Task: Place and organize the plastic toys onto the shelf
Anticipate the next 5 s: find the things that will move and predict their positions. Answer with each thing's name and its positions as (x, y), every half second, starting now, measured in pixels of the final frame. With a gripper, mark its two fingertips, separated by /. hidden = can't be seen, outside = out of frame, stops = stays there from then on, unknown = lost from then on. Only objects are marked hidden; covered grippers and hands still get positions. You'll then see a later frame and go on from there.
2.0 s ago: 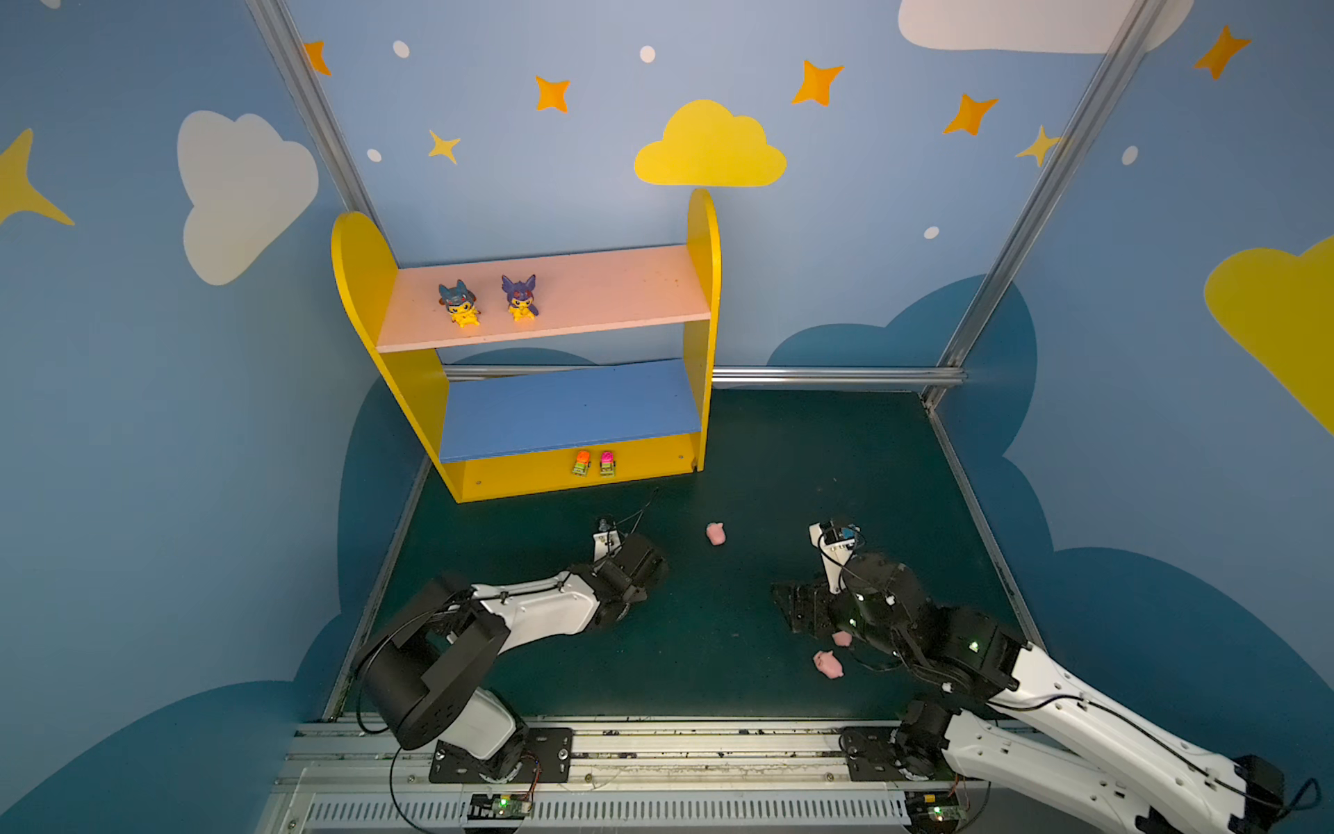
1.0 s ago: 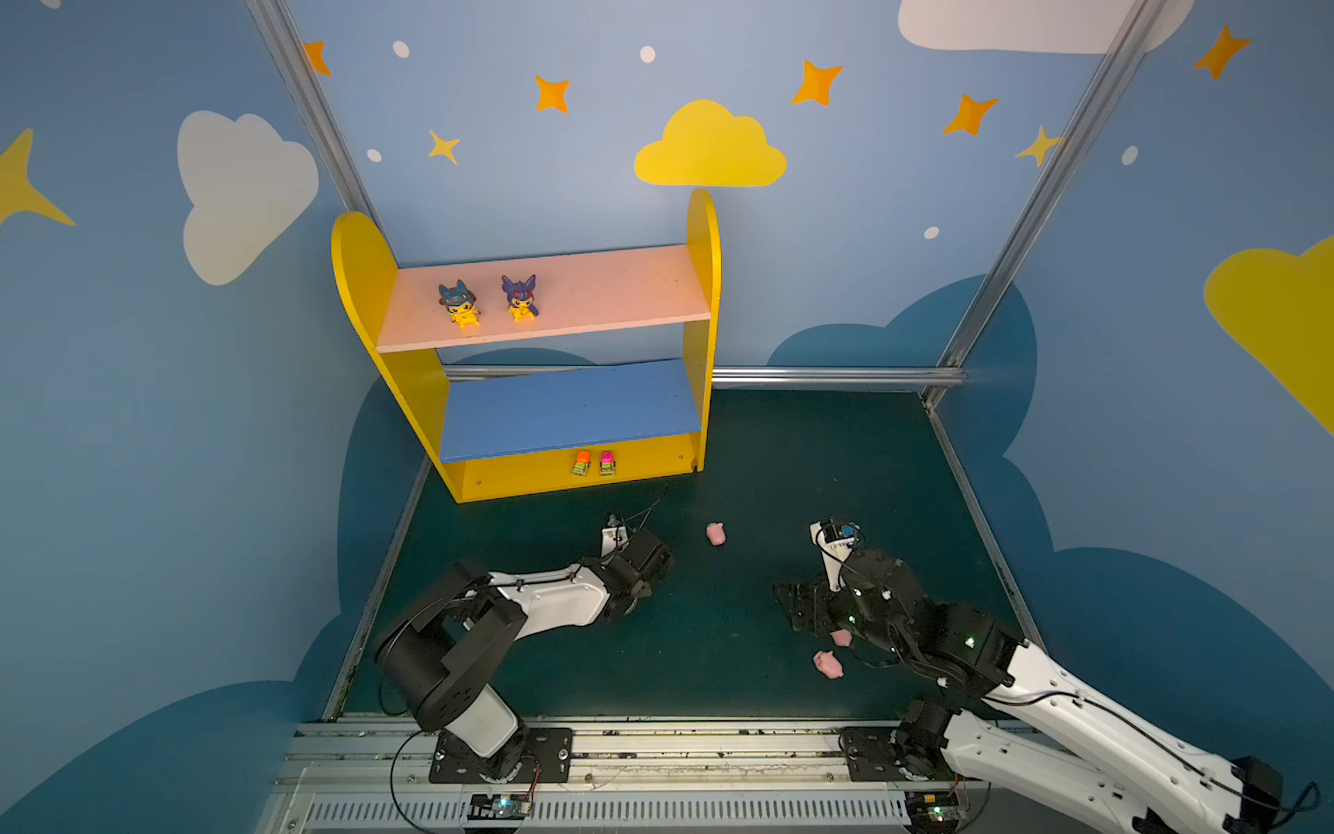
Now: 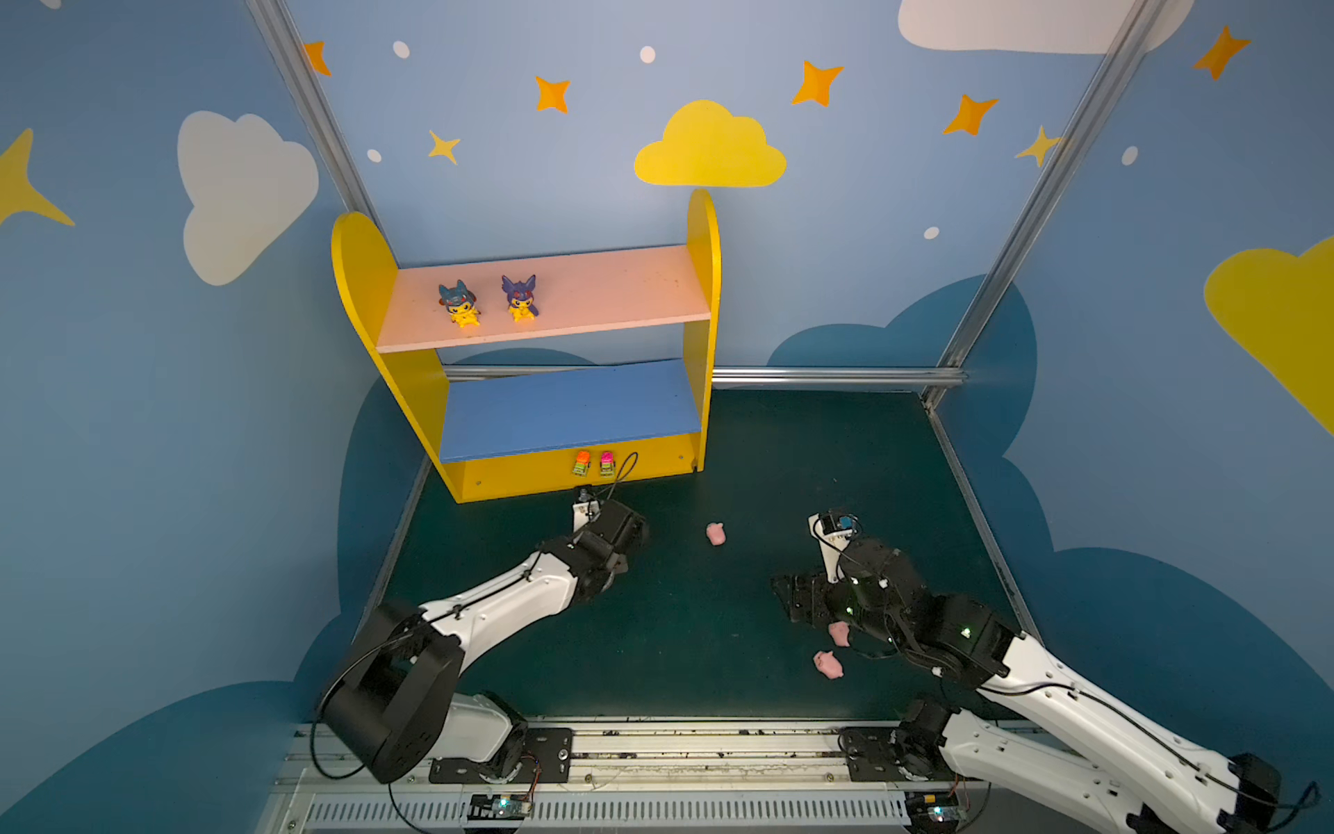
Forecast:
left gripper: (621, 528)/(636, 536) (575, 494)/(590, 501) (528, 461)/(545, 466) (517, 446)/(533, 450) (514, 436)/(531, 440) (511, 431)/(528, 435) stops
right gripper: (784, 611)/(775, 584) (786, 592)/(777, 565) (787, 573)/(779, 546) (786, 564)/(778, 537) (783, 557)/(776, 530) (782, 554)/(775, 527) (782, 553)/(775, 526) (780, 549)/(774, 524) (780, 545)/(773, 520) (782, 545)/(776, 520) (795, 553)/(788, 528)

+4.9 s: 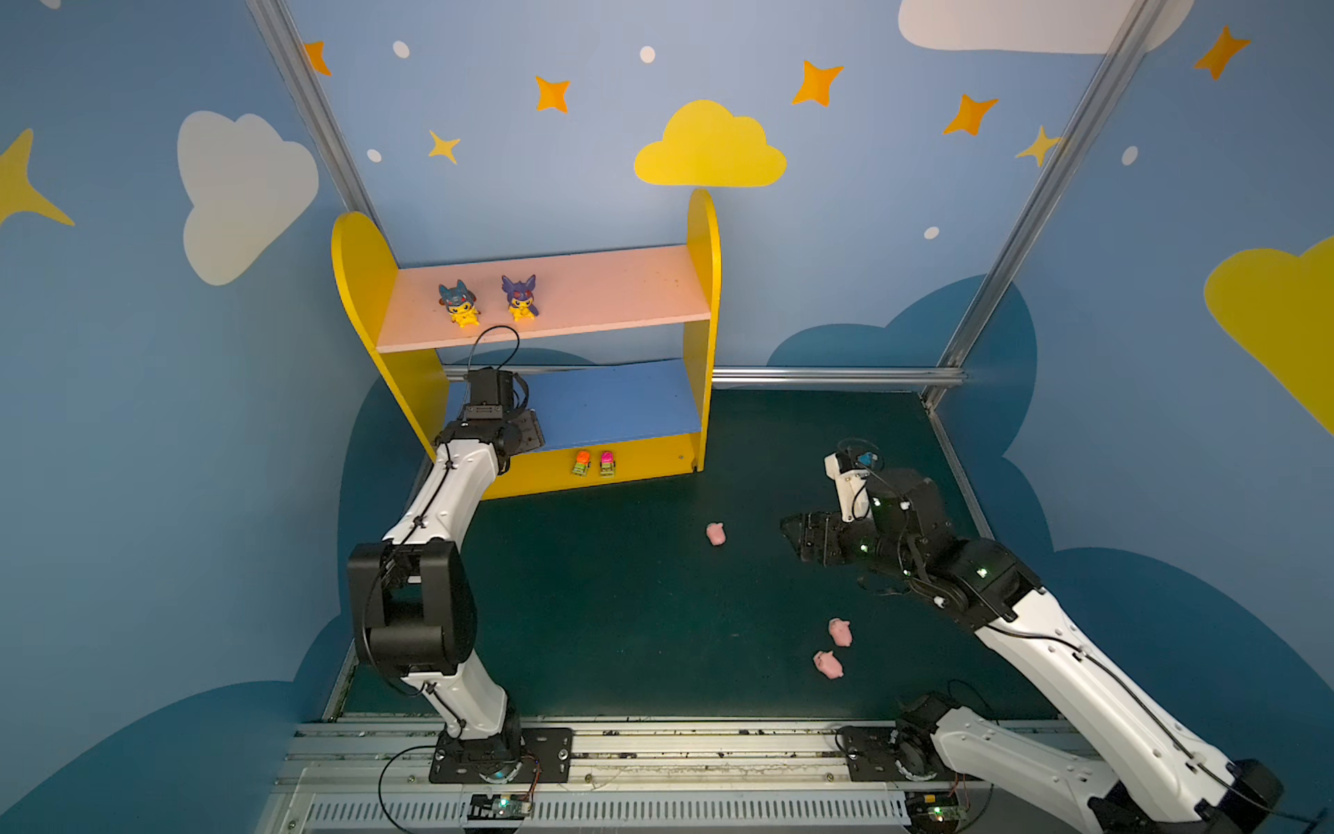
pink toy pig: (715, 534) (715, 534) (715, 534) (715, 534) (715, 534) hidden hidden (688, 534) (686, 535) (686, 536) (675, 542)
left gripper: (502, 425)/(529, 430) (519, 442)/(546, 448) (552, 494)/(578, 503) (585, 546)/(611, 558) (592, 555)/(617, 567) (592, 556)/(617, 569) (585, 565)/(610, 578) stops
right gripper: (792, 548)/(786, 523) (805, 573)/(798, 546) (775, 565)/(773, 538) (746, 556)/(747, 529) (727, 549)/(729, 523) (693, 557)/(693, 532) (677, 554)/(679, 532) (689, 546)/(681, 528) (690, 546)/(680, 529) (690, 546)/(680, 530) (677, 553)/(671, 534)

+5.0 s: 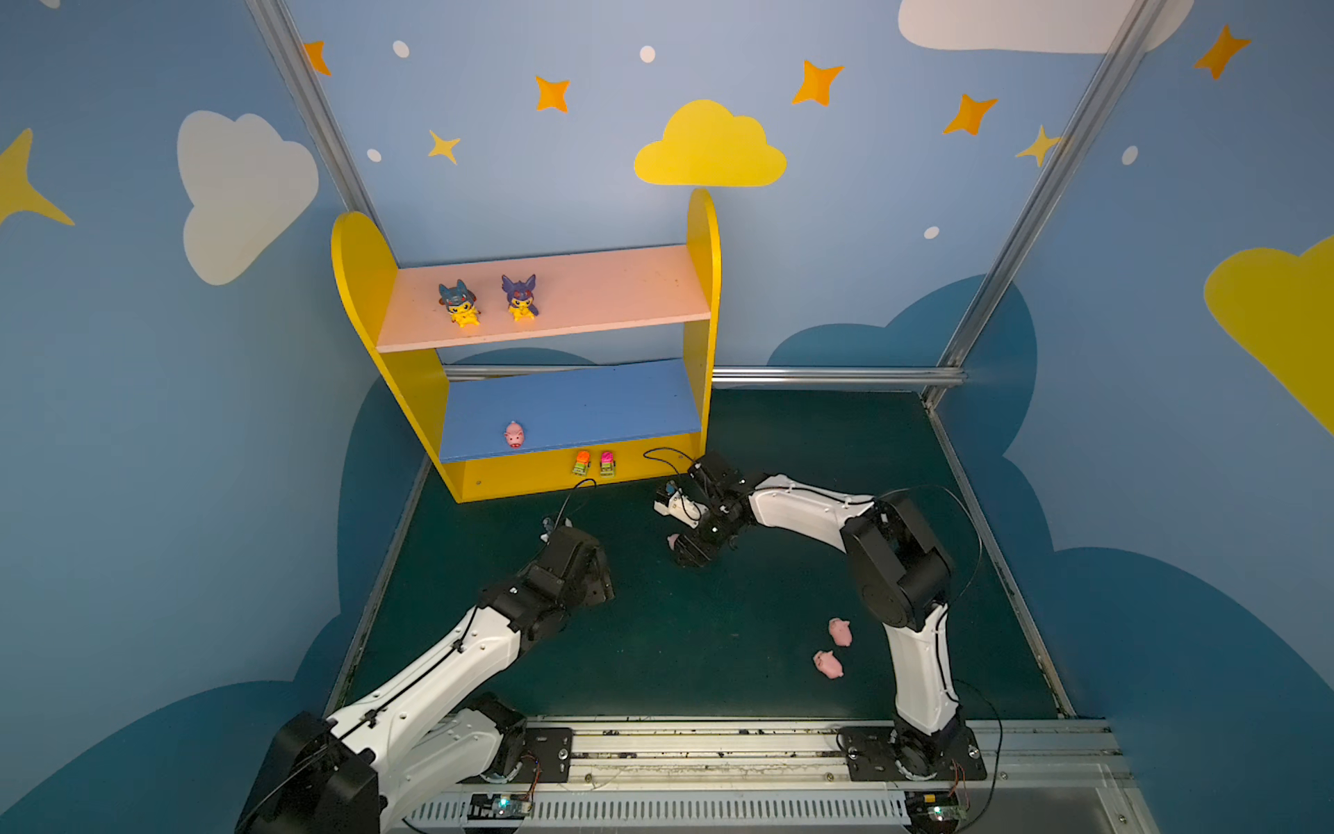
pink toy pig: (675, 542) (672, 542) (671, 542) (652, 521) (661, 436) hidden hidden hidden hidden hidden hidden
left gripper: (584, 571)/(609, 586) (580, 575)/(605, 589) (577, 578)/(602, 592) (573, 582)/(598, 596) (561, 592)/(586, 609) stops
right gripper: (677, 553)/(671, 534) (676, 553)/(669, 534) (675, 553)/(669, 534) (654, 532)/(650, 513) (659, 446)/(661, 427) (654, 436)/(659, 419) (661, 421)/(665, 404) (661, 423)/(665, 407) (659, 425)/(663, 404) stops

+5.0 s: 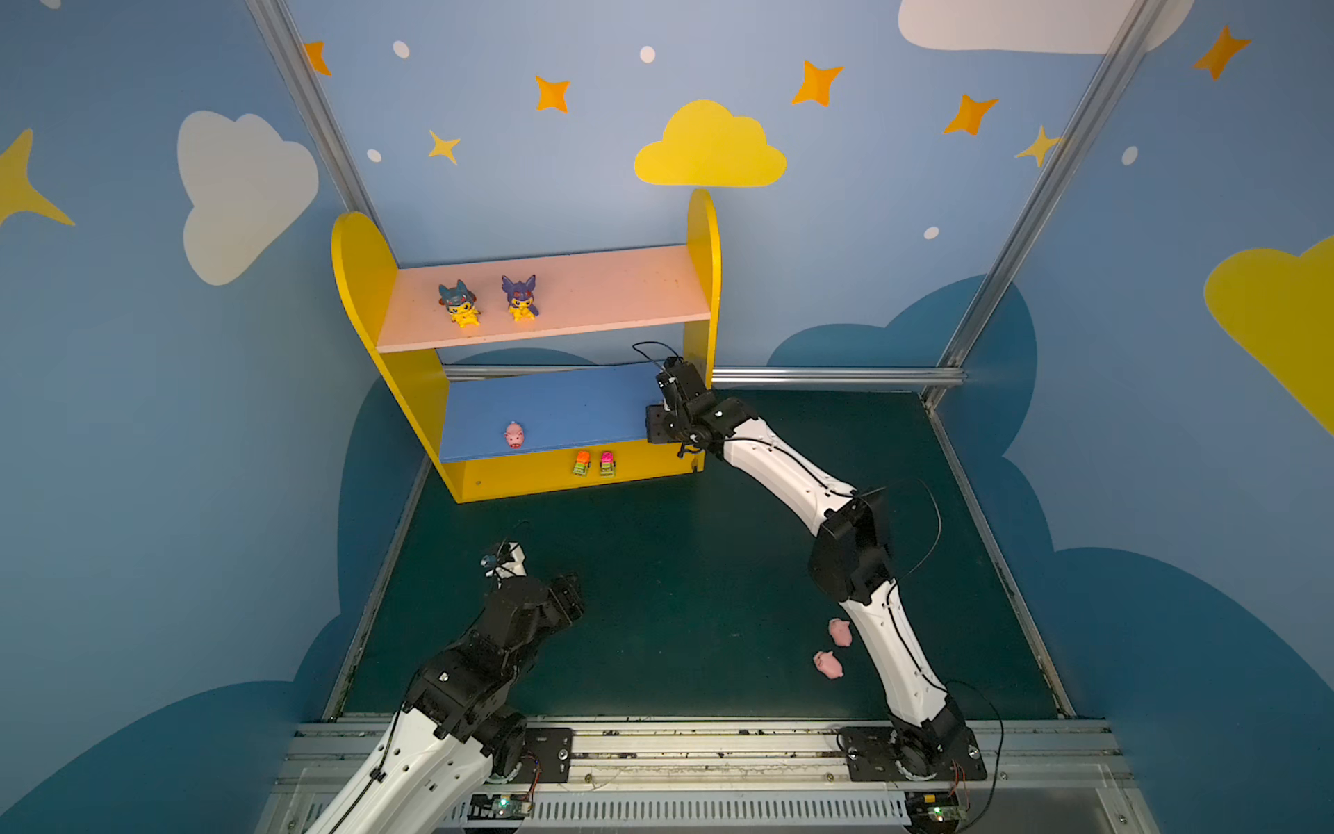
pink toy pig: (827, 663) (827, 663) hidden hidden hidden hidden hidden hidden hidden (696, 573) (698, 572)
left gripper: (559, 584)/(581, 603) (579, 584)/(601, 604) (610, 592)/(627, 615) (646, 607)/(659, 632) (636, 605)/(648, 630) (625, 607)/(640, 632) (606, 612)/(621, 637) stops
right gripper: (650, 432)/(657, 407) (705, 481)/(709, 456) (759, 565)/(762, 539) (813, 671)/(815, 646) (807, 669)/(811, 651) (792, 661)/(796, 642) (698, 607)/(695, 590) (676, 595)/(672, 578) (692, 594)/(686, 576) (707, 587)/(699, 565) (713, 576)/(707, 552)

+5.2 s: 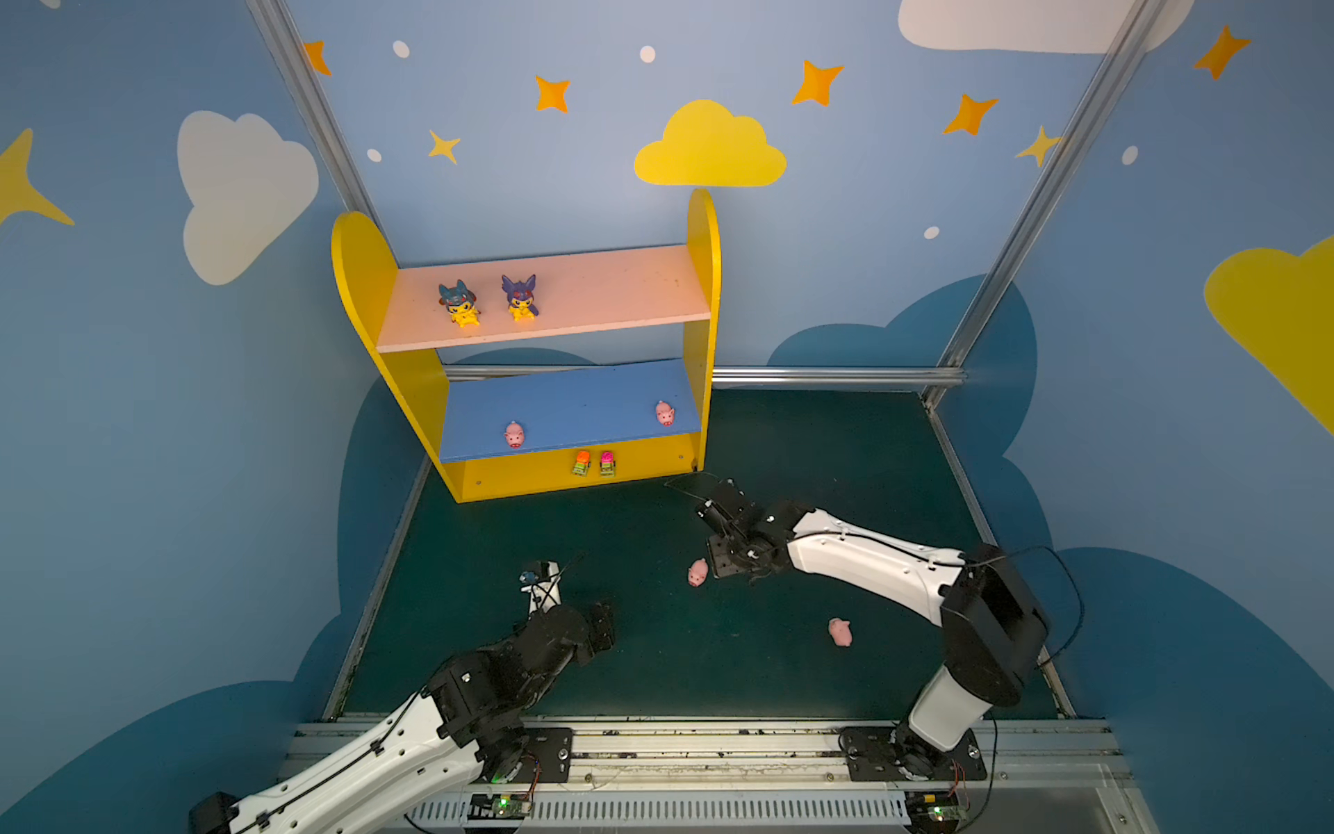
left gripper: (596, 609)/(611, 634) (584, 611)/(598, 636) (575, 611)/(590, 636) (577, 609)/(592, 634) (578, 606)/(594, 631) (580, 597)/(597, 622) (583, 572)/(600, 597) (588, 560)/(604, 585) stops
right gripper: (715, 571)/(711, 546) (690, 586)/(690, 561) (675, 580)/(677, 561) (667, 562)/(667, 543) (659, 545)/(658, 526) (651, 514)/(648, 496) (644, 461)/(640, 445) (639, 443)/(636, 427) (637, 433)/(635, 417) stops

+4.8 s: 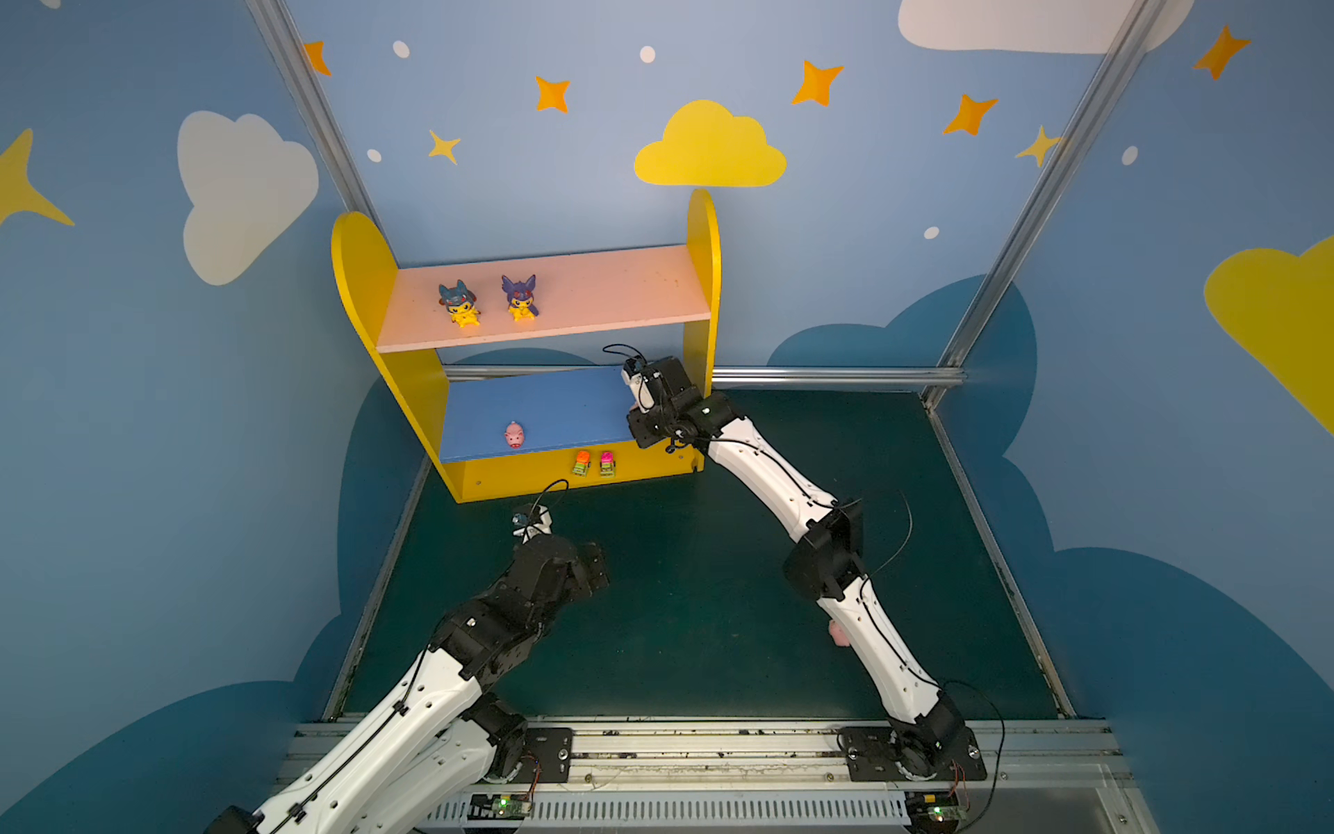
left gripper: (588, 553)/(604, 578) (588, 552)/(604, 577) (588, 550)/(604, 575) (581, 553)/(598, 578) (571, 567)/(588, 592) (615, 605)/(627, 632) (651, 615)/(659, 642) (647, 616)/(654, 643) (631, 615)/(639, 643) (610, 617)/(619, 644) (600, 615)/(611, 642)
right gripper: (636, 430)/(634, 413) (633, 434)/(633, 411) (632, 436)/(632, 411) (627, 434)/(627, 409) (650, 475)/(644, 450) (777, 584)/(775, 557) (821, 627)/(826, 602) (825, 635)/(832, 613) (811, 629)/(817, 610) (758, 601)/(762, 583) (707, 563)/(709, 544)

